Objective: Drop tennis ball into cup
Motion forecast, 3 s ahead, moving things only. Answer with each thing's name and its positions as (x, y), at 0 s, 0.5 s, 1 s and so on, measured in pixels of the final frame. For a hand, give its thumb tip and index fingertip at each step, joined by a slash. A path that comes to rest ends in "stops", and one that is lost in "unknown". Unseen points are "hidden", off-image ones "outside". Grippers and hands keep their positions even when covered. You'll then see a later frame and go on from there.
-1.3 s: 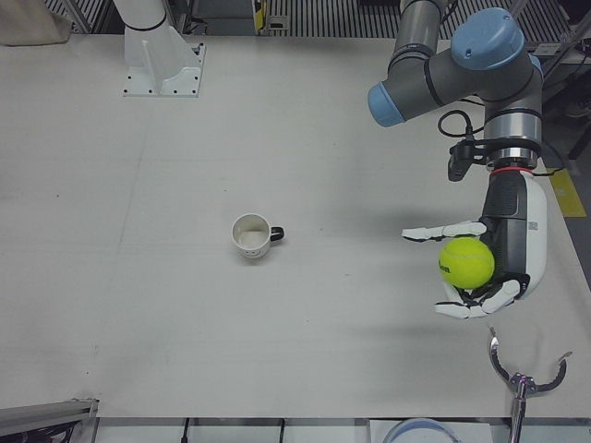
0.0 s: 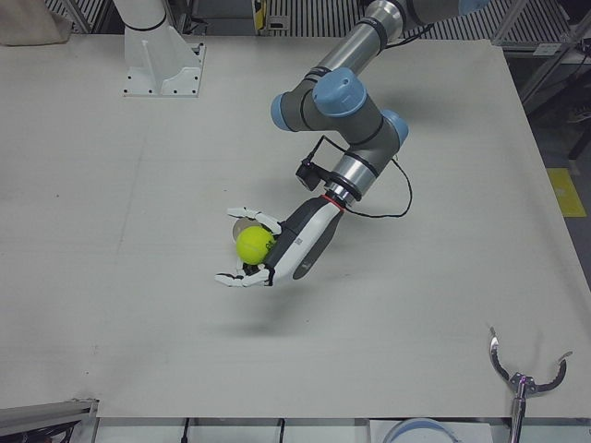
yellow tennis ball: (256, 246) (232, 228) hidden hidden hidden (252, 240) (252, 240)
five-fingered robot hand: (228, 211)/(216, 277) (209, 199)/(193, 256) (202, 191)/(186, 255) (203, 186)/(189, 266) (200, 189)/(192, 294) (240, 215)/(269, 352) (367, 248)/(462, 397)

